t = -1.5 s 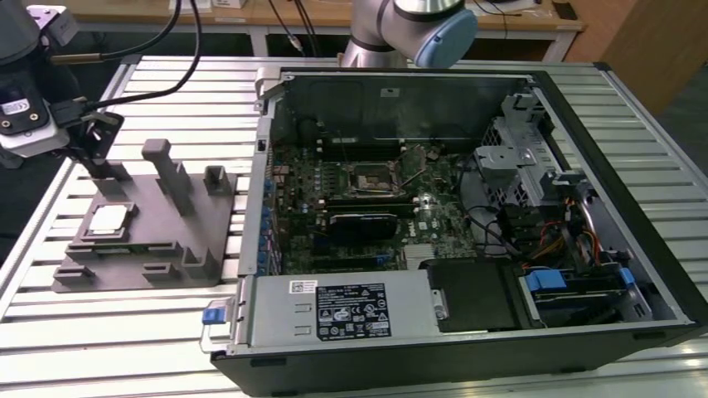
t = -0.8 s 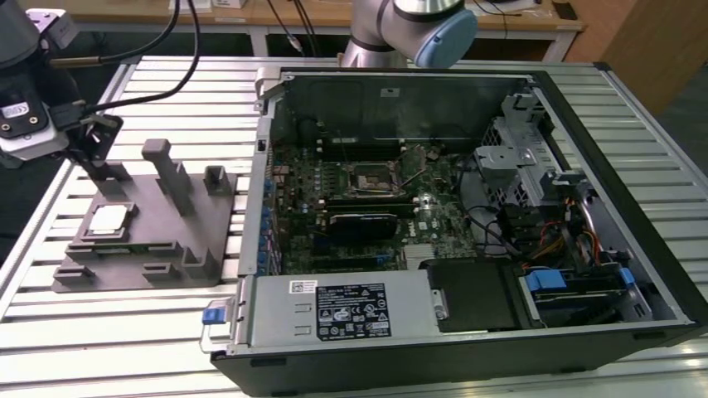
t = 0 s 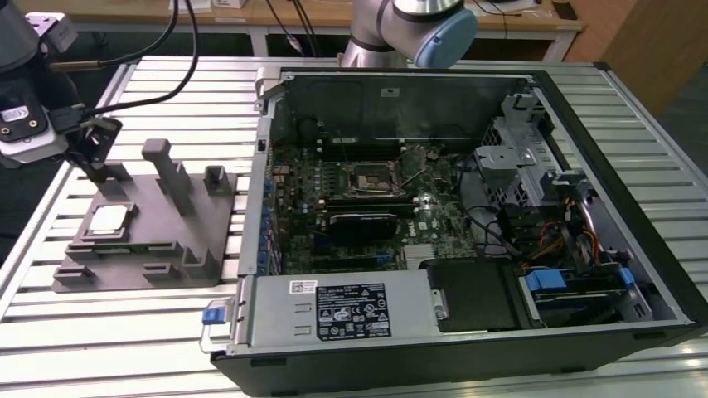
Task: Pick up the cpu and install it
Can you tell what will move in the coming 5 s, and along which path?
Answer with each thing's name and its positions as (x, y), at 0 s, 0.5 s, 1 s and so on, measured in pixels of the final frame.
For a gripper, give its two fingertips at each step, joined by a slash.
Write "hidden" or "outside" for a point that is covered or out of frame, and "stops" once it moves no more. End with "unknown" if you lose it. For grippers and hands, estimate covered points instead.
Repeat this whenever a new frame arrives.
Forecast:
gripper: (117, 195)/(117, 195) (116, 196)/(116, 196) (116, 197)/(115, 197) (115, 198)/(115, 198) (115, 200)/(115, 200) (115, 202)/(115, 202) (115, 203)/(114, 203) (114, 205)/(114, 205) (114, 206)/(114, 206) stops

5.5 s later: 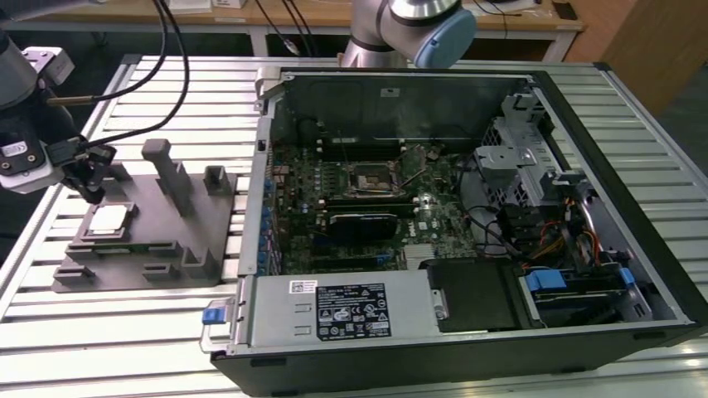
gripper: (113, 214)/(113, 213) (114, 217)/(113, 217) (115, 220)/(115, 220) (117, 224)/(117, 224) (119, 227)/(119, 227) (120, 228)/(120, 228) (120, 229)/(120, 229) (122, 231)/(121, 231) (122, 231)/(121, 231) (127, 231)/(116, 231) (133, 230)/(110, 230)

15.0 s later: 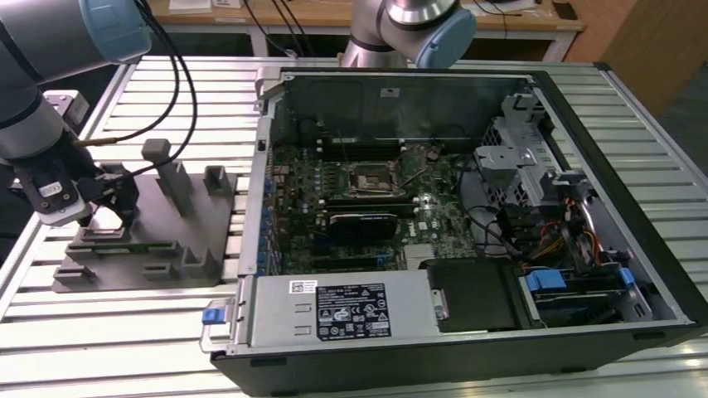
silver square CPU: (108, 219) (108, 219) (108, 219) (108, 219) (107, 217) (105, 215) (103, 212) (101, 210) (99, 208) (97, 205) (94, 203)
gripper: (142, 232)/(105, 234) (142, 232)/(105, 234) (140, 233)/(108, 234) (139, 233)/(109, 234) (139, 232)/(109, 234) (137, 231)/(107, 232) (135, 228)/(105, 230) (133, 225)/(102, 227) (131, 223)/(100, 225) (129, 221)/(98, 222) (127, 219)/(96, 220)

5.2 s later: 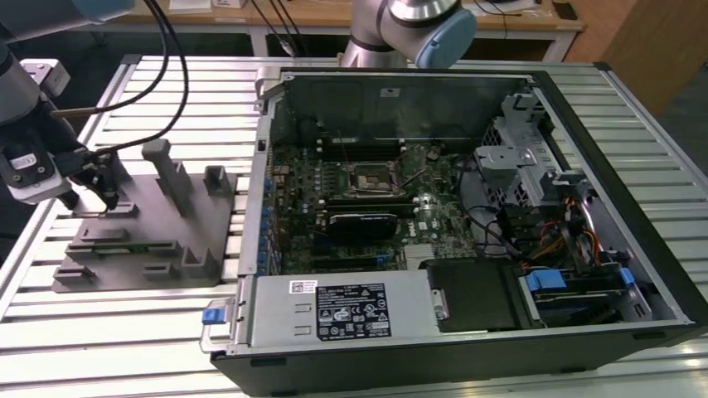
silver square CPU: (93, 202) (90, 200) (87, 197) (85, 194) (82, 191) (79, 188) (77, 185) (74, 182) (71, 180) (68, 177) (65, 175)
gripper: (126, 218)/(95, 219) (124, 215)/(92, 217) (122, 213)/(90, 214) (120, 211)/(88, 212) (118, 208)/(86, 210) (116, 206)/(83, 208) (115, 204)/(81, 205) (113, 201)/(79, 203) (111, 199)/(76, 200) (108, 196)/(74, 198) (106, 194)/(71, 195)

